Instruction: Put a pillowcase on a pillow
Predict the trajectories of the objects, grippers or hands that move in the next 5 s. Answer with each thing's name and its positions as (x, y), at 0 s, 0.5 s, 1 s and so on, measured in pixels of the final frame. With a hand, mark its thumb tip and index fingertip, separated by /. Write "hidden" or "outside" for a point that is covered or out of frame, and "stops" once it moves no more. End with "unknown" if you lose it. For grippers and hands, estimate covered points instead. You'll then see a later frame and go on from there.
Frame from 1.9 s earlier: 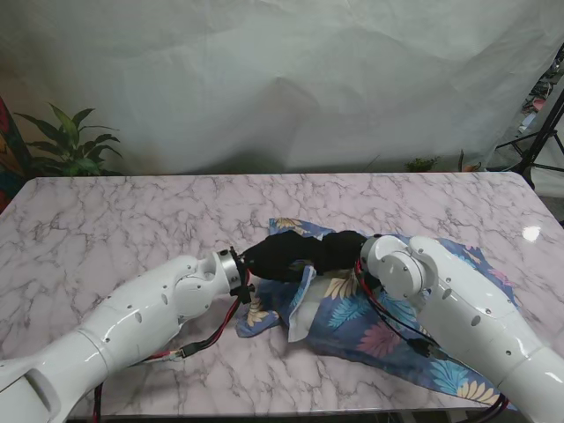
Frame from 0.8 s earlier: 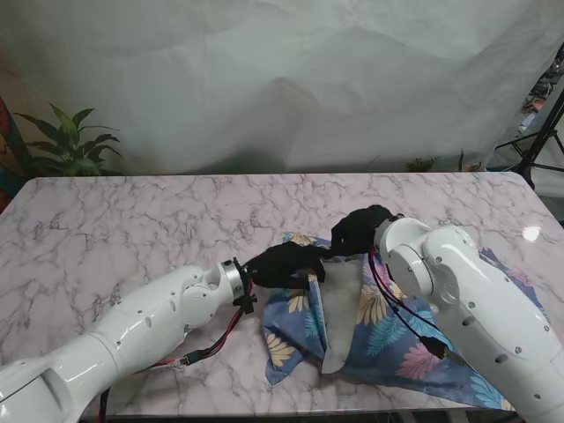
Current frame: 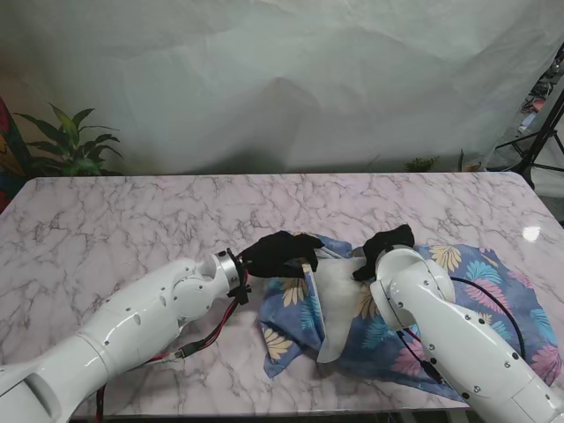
blue leaf-patterned pillowcase: (408, 313) (407, 313) (403, 312) (395, 310) (386, 308) stops
white pillow: (418, 313) (417, 313) (414, 312) (406, 310) (397, 307) stops
left hand: (304, 274)/(315, 270) (299, 270)/(309, 267) (300, 269)/(310, 266) (312, 270)/(320, 267) (328, 282)/(337, 278) (317, 293)/(331, 285) (297, 303)/(318, 292) (280, 317)/(302, 306) (285, 340)/(287, 328) (275, 343)/(280, 330) (276, 338)/(284, 325)
right hand: (354, 276)/(364, 255) (352, 264)/(364, 237) (359, 265)/(366, 239) (354, 264)/(357, 248) (340, 253)/(345, 241) (340, 248)/(345, 238) (344, 247)/(350, 237) (349, 245)/(354, 236) (351, 244)/(356, 235) stops

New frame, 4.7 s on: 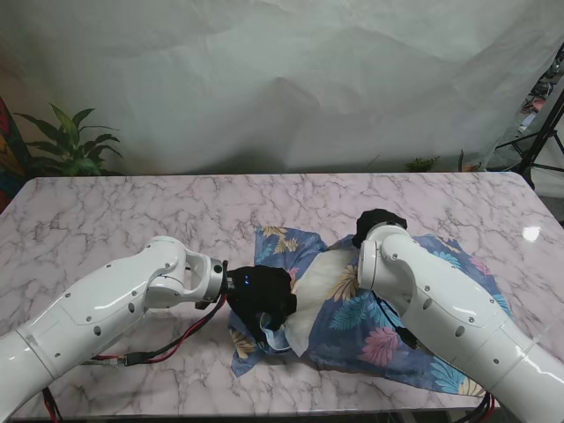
blue leaf-patterned pillowcase: (382, 307) (382, 308) (382, 308) (383, 310) (383, 311) (382, 308) (380, 304) (377, 299) (374, 294) stops
white pillow: (394, 307) (397, 307) (400, 308) (403, 308) (405, 308) (403, 306) (400, 301) (397, 296) (394, 291) stops
left hand: (264, 343)/(272, 329) (285, 334)/(293, 321) (306, 326)/(314, 314) (321, 313)/(331, 303) (331, 318)/(338, 315) (329, 310)/(334, 308) stops
right hand: (354, 243)/(360, 234) (356, 245)/(362, 236) (358, 247)/(365, 237) (354, 249)/(360, 238) (345, 246)/(350, 235) (344, 247)/(348, 234) (335, 237)/(339, 224) (327, 227)/(330, 214) (318, 222)/(320, 209) (307, 244)/(317, 227) (301, 267)/(319, 245)

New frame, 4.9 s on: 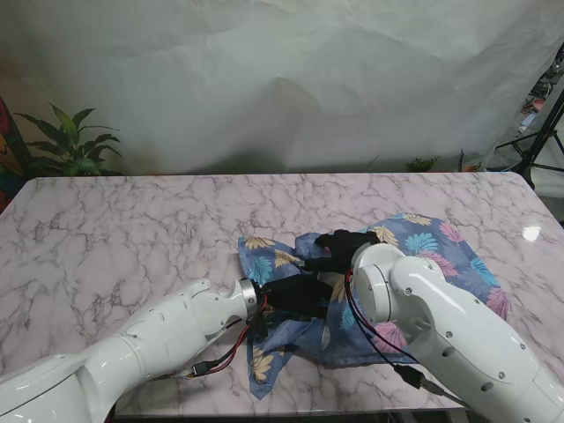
left hand: (327, 314)/(336, 304) (326, 312)/(334, 302) (326, 311)/(333, 301) (326, 309)/(333, 300) (326, 304)/(333, 297) (319, 299)/(328, 289) (310, 293)/(321, 281) (303, 283)/(315, 269) (305, 276)/(318, 258) (308, 268)/(323, 246) (303, 274)/(320, 253)
right hand: (300, 263)/(316, 241) (308, 282)/(330, 259) (316, 300)/(343, 276) (328, 310)/(349, 286) (332, 304)/(334, 280) (315, 305)/(313, 282) (305, 306)/(305, 285) (306, 301)/(317, 284) (308, 298)/(320, 281) (309, 294)/(323, 279) (324, 273)/(341, 262)

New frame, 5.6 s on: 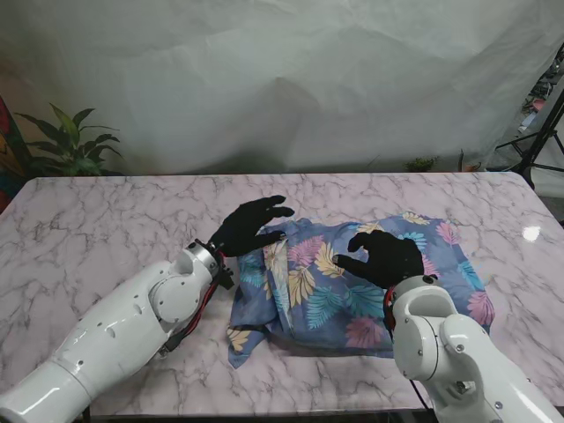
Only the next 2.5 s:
blue leaf-patterned pillowcase: (362, 286) (362, 286) (357, 279) (349, 271) stops
left hand: (285, 235)/(293, 212) (265, 234)/(269, 208) (249, 237)/(250, 210) (241, 244)/(240, 218) (240, 248)/(238, 223) (241, 251)/(237, 227)
right hand: (334, 259)/(350, 249) (321, 269)/(331, 251) (309, 267)/(317, 246) (304, 246)/(314, 225) (326, 244)/(339, 216) (349, 267)/(364, 234)

